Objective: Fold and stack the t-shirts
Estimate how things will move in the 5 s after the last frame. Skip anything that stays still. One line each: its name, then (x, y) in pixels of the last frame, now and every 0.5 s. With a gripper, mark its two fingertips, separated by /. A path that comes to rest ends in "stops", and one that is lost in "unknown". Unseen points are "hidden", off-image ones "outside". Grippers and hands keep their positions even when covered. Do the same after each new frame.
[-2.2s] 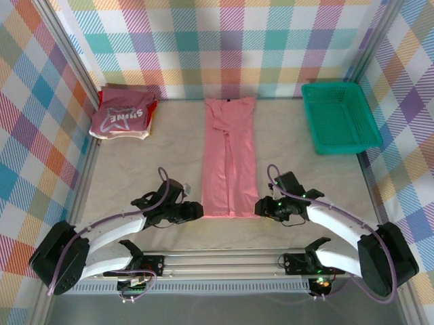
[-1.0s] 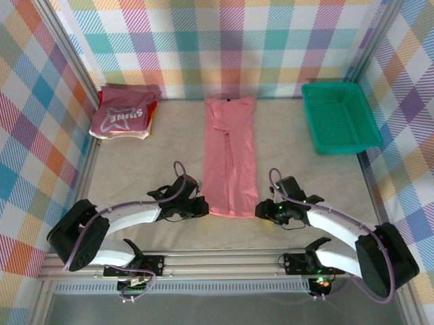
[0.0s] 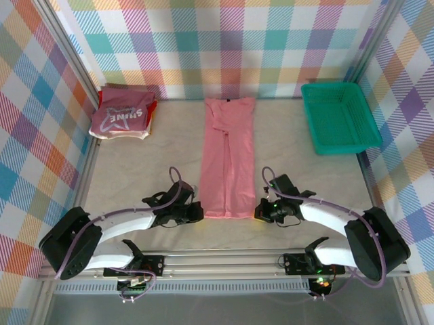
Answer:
pink t-shirt: (228, 160) (227, 165) (226, 169) (226, 171) (226, 171) (226, 171) (226, 171) (226, 171) (226, 172) (226, 170) (225, 163)
robot's left gripper: (202, 216)/(202, 216) (199, 229)/(199, 229) (199, 230)/(199, 230) (200, 232)/(200, 232) (200, 232)/(200, 232) (200, 231)/(200, 231) (200, 231)/(200, 231) (199, 231)/(199, 231) (201, 233)/(201, 233) (203, 226)/(203, 227) (197, 210)/(198, 210)
robot's right gripper: (255, 217)/(255, 217) (259, 226)/(259, 226) (261, 227)/(261, 227) (256, 227)/(261, 230) (252, 230)/(259, 233) (247, 229)/(254, 231) (246, 228)/(254, 231) (250, 228)/(251, 228) (252, 230)/(252, 230) (254, 226)/(254, 226) (252, 211)/(252, 211)

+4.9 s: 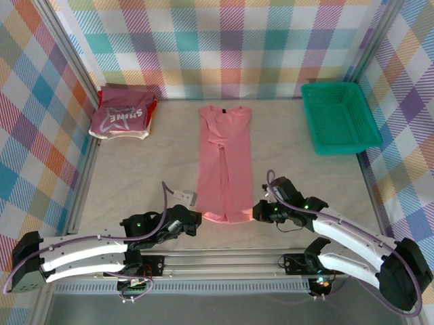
pink t-shirt: (225, 165) (225, 155) (225, 149) stops
robot's left gripper: (200, 214)/(200, 214) (196, 190)/(196, 190) (199, 160)/(199, 160) (202, 145)/(206, 146) (195, 133)/(203, 134) (193, 178)/(200, 177) (195, 181)/(202, 181) (200, 183)/(202, 183) (192, 178)/(200, 177) (197, 180)/(204, 180) (203, 183)/(203, 183)
robot's right gripper: (253, 214)/(253, 214) (250, 192)/(250, 192) (247, 160)/(247, 160) (244, 145)/(248, 145) (250, 138)/(255, 140) (250, 175)/(256, 177) (250, 173)/(256, 175) (250, 173)/(256, 176) (250, 179)/(257, 182) stops

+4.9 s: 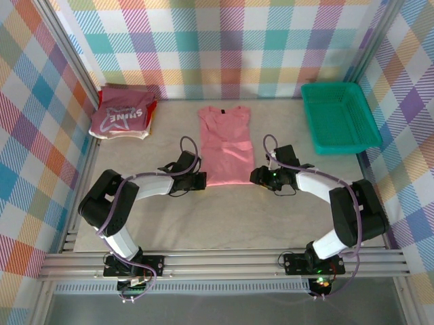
pink t-shirt: (226, 146) (226, 146) (226, 146) (225, 156) (224, 165) (224, 166) (224, 163) stops
robot's left gripper: (203, 183)/(203, 183) (203, 182)/(203, 182) (202, 183)/(202, 183) (200, 183)/(200, 183) (196, 201)/(196, 201) (197, 173)/(197, 173) (197, 152)/(197, 152) (189, 126)/(201, 128) (192, 169)/(204, 167) (198, 162)/(212, 160) (193, 165)/(206, 162)
robot's right gripper: (250, 180)/(258, 183) (248, 184)/(255, 187) (246, 177)/(253, 180) (250, 181)/(250, 181) (252, 204)/(252, 204) (255, 170)/(255, 170) (252, 149)/(252, 149) (247, 125)/(255, 129) (237, 165)/(237, 165) (237, 170)/(237, 170) (236, 169)/(236, 169)

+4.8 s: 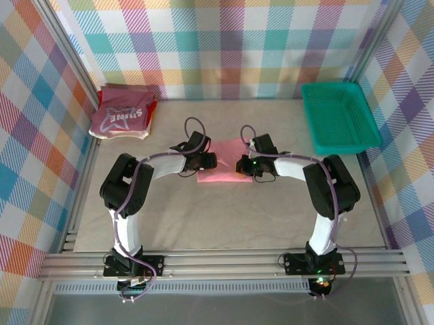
pink t-shirt: (224, 160) (224, 160) (224, 160) (215, 157) (203, 154) (201, 152) (197, 149) (184, 129) (162, 104) (137, 95) (132, 106)
robot's left gripper: (199, 164)/(212, 162) (192, 164)/(206, 161) (207, 159)/(208, 159) (195, 156)/(196, 156) (187, 141)/(187, 141) (182, 145)/(182, 145) (179, 150)/(180, 150) (173, 113)/(174, 113) (152, 87)/(153, 87) (128, 82)/(128, 82) (98, 97)/(116, 97)
robot's right gripper: (237, 169)/(237, 169) (236, 169)/(236, 169) (237, 169)/(237, 169) (243, 150)/(243, 150) (248, 150)/(248, 150) (248, 151)/(248, 152) (248, 151)/(248, 151) (247, 149)/(247, 149) (248, 149)/(248, 149) stops

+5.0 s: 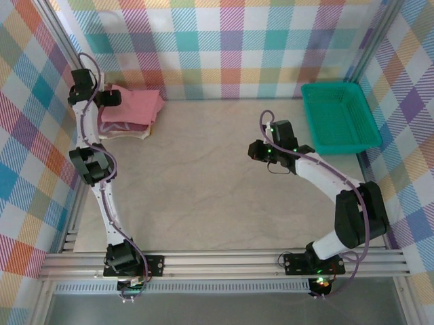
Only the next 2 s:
robot's left gripper: (98, 97)/(117, 97) (110, 98)/(136, 94) (127, 174)/(151, 170) (129, 169)/(153, 166) (136, 158)/(158, 155)
robot's right gripper: (250, 151)/(251, 151) (252, 133)/(265, 134) (289, 157)/(313, 159) (285, 163)/(308, 163) (290, 154)/(313, 155)

